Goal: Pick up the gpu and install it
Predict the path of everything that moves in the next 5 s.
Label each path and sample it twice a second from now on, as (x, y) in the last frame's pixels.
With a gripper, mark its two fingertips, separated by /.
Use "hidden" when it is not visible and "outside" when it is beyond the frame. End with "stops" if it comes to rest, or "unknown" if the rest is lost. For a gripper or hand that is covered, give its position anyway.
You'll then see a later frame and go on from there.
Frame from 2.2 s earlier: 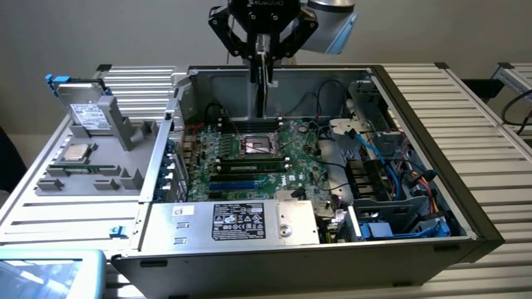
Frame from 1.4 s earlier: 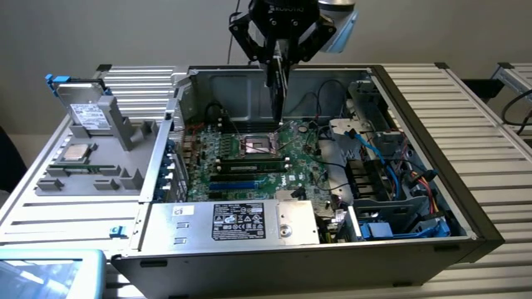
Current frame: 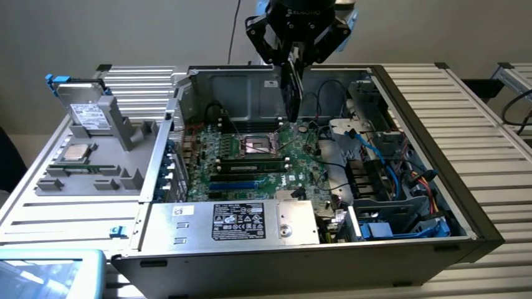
graphics card with black cooler: (290, 83) (289, 83) (288, 83) (288, 82) (286, 82) (284, 82) (282, 82) (280, 82) (278, 83) stops
gripper: (294, 82)/(282, 82) (294, 82)/(282, 83) (292, 82)/(280, 83) (291, 82)/(279, 84) (289, 82)/(278, 84) (288, 82)/(278, 85) (287, 82)/(277, 86) (285, 83)/(276, 87) (284, 84)/(276, 89) stops

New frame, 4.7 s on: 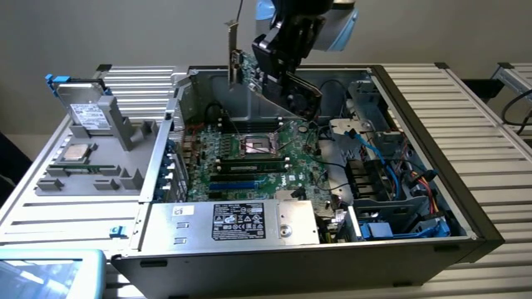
graphics card with black cooler: (275, 85) (274, 86) (274, 88) (275, 90) (276, 93) (277, 95) (278, 97) (278, 98) (278, 99) (273, 98) (269, 98)
gripper: (283, 86)/(276, 91) (282, 87)/(276, 93) (282, 89)/(277, 95) (282, 91)/(278, 98) (284, 94)/(280, 100) (287, 95)/(285, 102) (288, 97)/(286, 104) (287, 98)/(287, 105) (286, 98)/(286, 105) (282, 98)/(282, 105) (280, 97)/(280, 104)

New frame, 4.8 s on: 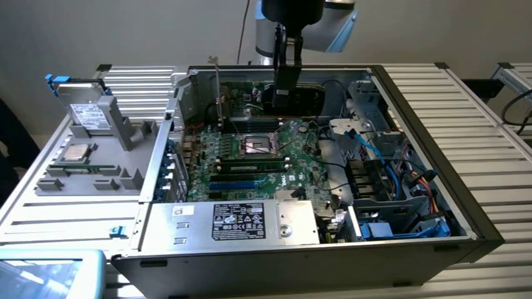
graphics card with black cooler: (271, 98) (265, 99) (259, 99) (253, 100) (248, 100) (247, 103) (246, 106) (245, 110) (244, 113) (244, 115) (243, 118)
gripper: (280, 97)/(280, 104) (278, 96)/(278, 103) (266, 97)/(266, 104) (259, 97)/(259, 104) (258, 99)/(258, 106) (256, 101)/(256, 108) (256, 105)/(256, 112) (254, 108)/(254, 115) (252, 110)/(252, 117) (252, 111)/(252, 118) (252, 115)/(252, 122)

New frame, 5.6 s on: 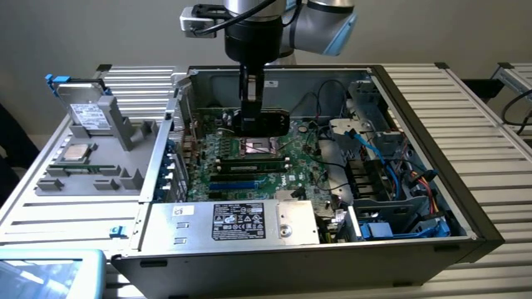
graphics card with black cooler: (240, 123) (240, 125) (239, 129) (238, 134) (238, 139) (237, 142) (237, 145) (237, 149) (236, 153) (236, 158) (235, 161)
gripper: (250, 120)/(250, 127) (248, 124)/(248, 131) (247, 127)/(247, 134) (246, 132)/(246, 140) (247, 137)/(246, 144) (247, 141)/(247, 148) (246, 143)/(246, 150) (246, 147)/(246, 154) (246, 151)/(246, 159) (245, 156)/(245, 163) (245, 160)/(245, 168)

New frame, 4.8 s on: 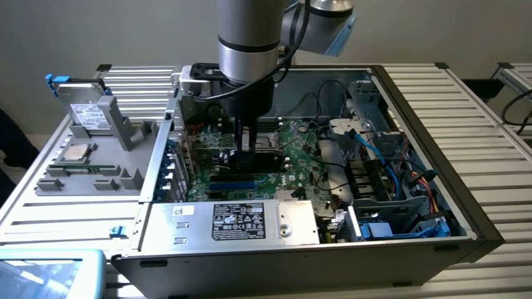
graphics card with black cooler: (235, 160) (234, 163) (232, 165) (230, 167) stops
gripper: (245, 158)/(245, 166) (244, 162)/(244, 170) (241, 163)/(241, 171) (240, 165)/(240, 173) (240, 167)/(240, 175) stops

